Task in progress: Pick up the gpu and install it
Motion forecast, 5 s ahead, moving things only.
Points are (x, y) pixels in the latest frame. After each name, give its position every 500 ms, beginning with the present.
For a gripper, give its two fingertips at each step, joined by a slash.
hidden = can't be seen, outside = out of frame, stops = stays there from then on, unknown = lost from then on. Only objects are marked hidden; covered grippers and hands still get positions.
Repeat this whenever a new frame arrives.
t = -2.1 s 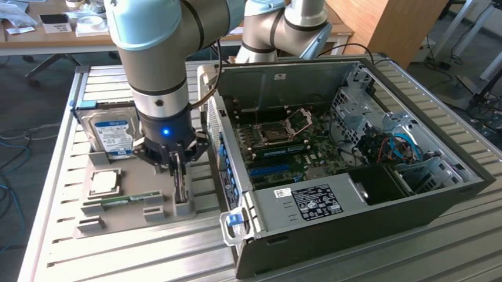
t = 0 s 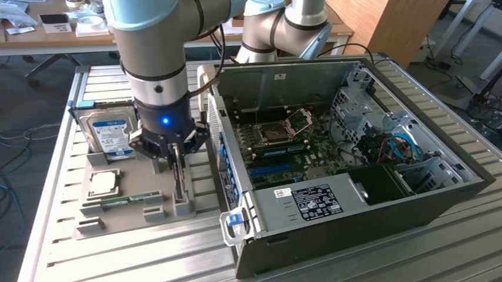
graphics card: (177, 164) (177, 158) (175, 154) (174, 146) (173, 136) (171, 125) (169, 115) (167, 106) (166, 100) (166, 95) (165, 93)
gripper: (183, 166)/(174, 167) (182, 161)/(173, 163) (181, 156)/(172, 157) (180, 149)/(171, 151) (179, 140)/(169, 141) (177, 127)/(167, 128) (176, 117)/(165, 118) (174, 106)/(163, 107) (173, 99)/(161, 100) stops

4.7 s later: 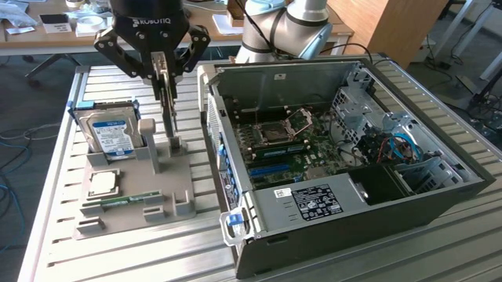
graphics card: (166, 95) (165, 92) (165, 92) (167, 91) (172, 90) (182, 89) (195, 88) (208, 87) (223, 86) (239, 85) (250, 84)
gripper: (173, 98)/(161, 100) (173, 95)/(161, 97) (173, 95)/(161, 96) (173, 94)/(161, 96) (179, 94)/(167, 95) (187, 93)/(175, 94) (198, 92)/(186, 93) (212, 90)/(201, 92) (226, 89)/(215, 90) (240, 88)/(229, 89) (251, 86)/(241, 88)

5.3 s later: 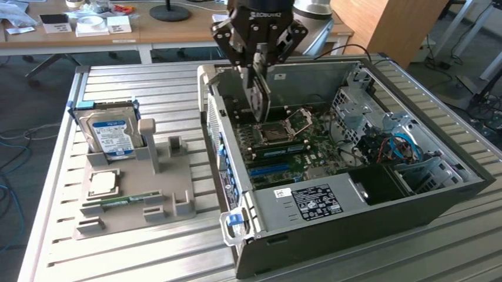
graphics card: (256, 83) (264, 82) (275, 81) (287, 80) (297, 78) (307, 77) (318, 76) (329, 75) (339, 74) (348, 73) (353, 72)
gripper: (257, 86)/(247, 87) (267, 85)/(257, 86) (278, 84)/(269, 85) (289, 83)/(280, 84) (299, 82)/(290, 83) (311, 80)/(302, 81) (323, 79)/(314, 80) (334, 78)/(326, 79) (345, 77)/(337, 78) (356, 76)/(348, 77) (363, 75)/(355, 76)

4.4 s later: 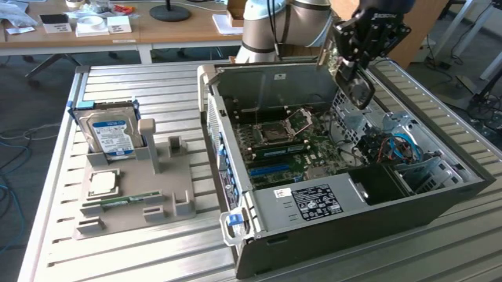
graphics card: (347, 73) (352, 72) (356, 72) (359, 71) stops
gripper: (354, 76)/(346, 77) (363, 75)/(355, 76) (363, 75)/(355, 76) (368, 75)/(360, 76) stops

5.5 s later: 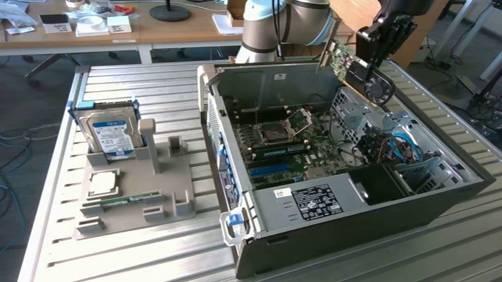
graphics card: (358, 71) (357, 72) (357, 73) (355, 73) (354, 74) (353, 75) (352, 76) (351, 76) stops

